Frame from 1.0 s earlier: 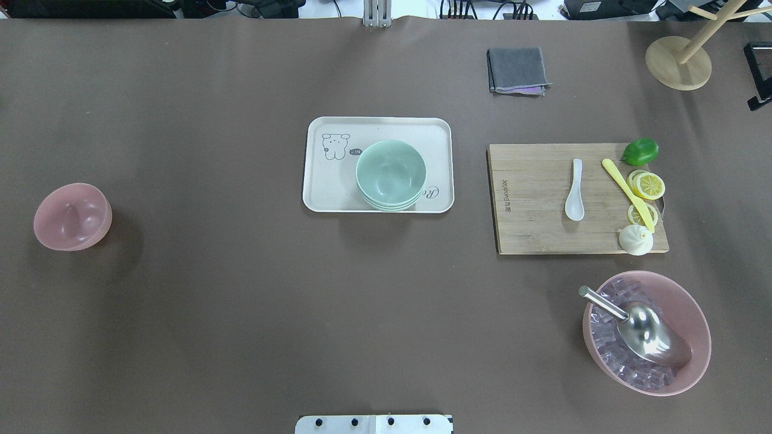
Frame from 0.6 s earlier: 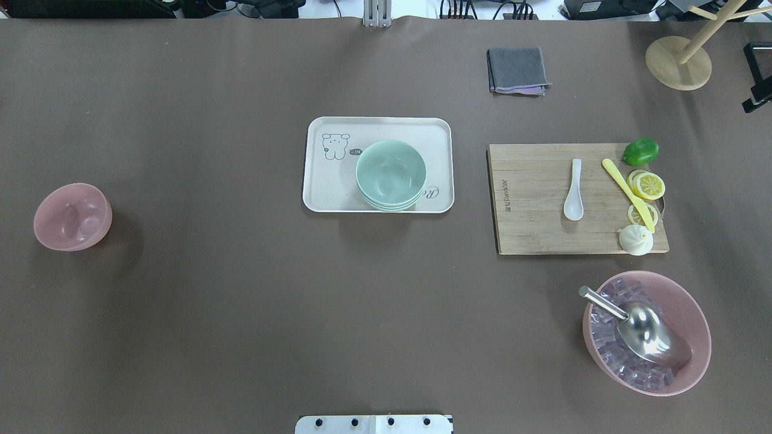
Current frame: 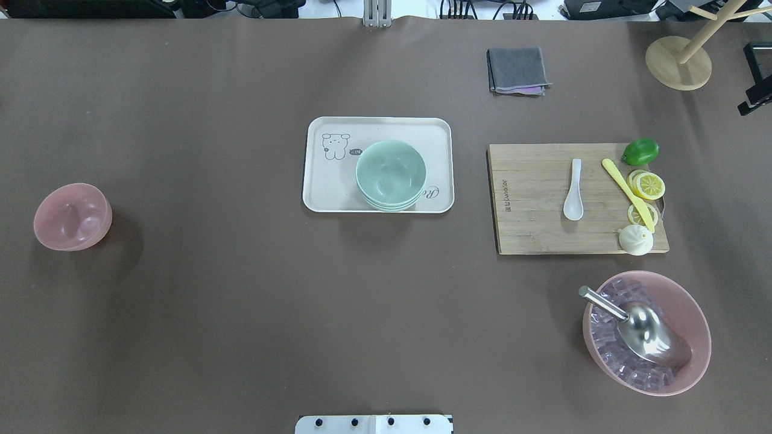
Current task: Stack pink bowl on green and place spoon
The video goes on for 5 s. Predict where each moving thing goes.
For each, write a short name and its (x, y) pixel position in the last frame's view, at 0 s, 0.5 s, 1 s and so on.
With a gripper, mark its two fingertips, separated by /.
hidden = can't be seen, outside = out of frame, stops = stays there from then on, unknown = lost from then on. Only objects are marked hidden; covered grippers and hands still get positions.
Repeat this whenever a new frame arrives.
small pink bowl: (72, 217) (72, 217) (72, 217) (72, 217) (73, 217) (84, 217) (176, 193) (269, 169) (344, 159) (373, 159) (400, 160)
robot's left gripper: outside outside outside outside/(39, 195) (23, 203)/(58, 209) (52, 211)/(60, 212) (123, 169)/(125, 169) (234, 130)/(236, 130) (311, 166)/(312, 166) (356, 173)/(358, 173) (364, 162)/(365, 162)
robot's right gripper: (742, 111)/outside (737, 110)/outside (730, 117)/outside (681, 140)/(723, 134) (669, 148)/(710, 142) (644, 154)/(684, 149) (612, 157)/(653, 155) (574, 166)/(615, 169) (555, 176)/(597, 178) (549, 179)/(591, 181) (548, 180)/(589, 182)

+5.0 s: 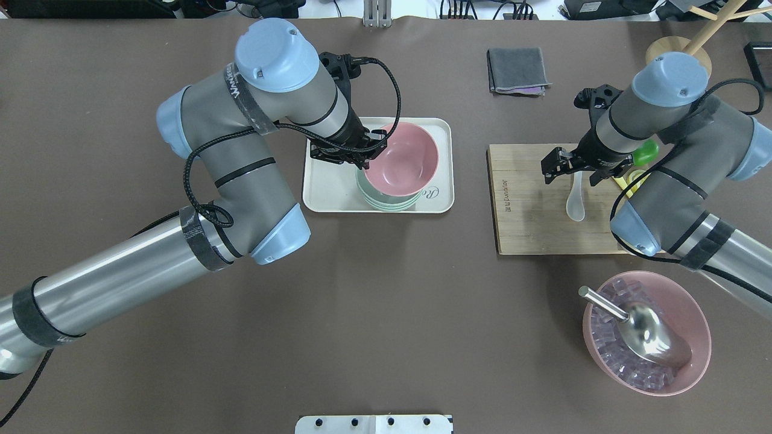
white ceramic spoon: (577, 194) (575, 195) (536, 174) (486, 154) (422, 150) (402, 160) (408, 171) stops
robot's left gripper: (364, 164)/(365, 163) (351, 156)/(372, 154) (290, 146)/(336, 137) (236, 130)/(281, 117) (188, 133)/(232, 124) (183, 133)/(227, 124) (132, 141)/(175, 137) outside outside stops
robot's right gripper: (548, 180)/(589, 182) (550, 182)/(587, 183) (556, 178)/(560, 178) (483, 127)/(486, 128) (408, 114)/(411, 116) (423, 110)/(455, 125) (592, 86)/(635, 93) (725, 90)/(766, 85) (750, 91)/outside stops

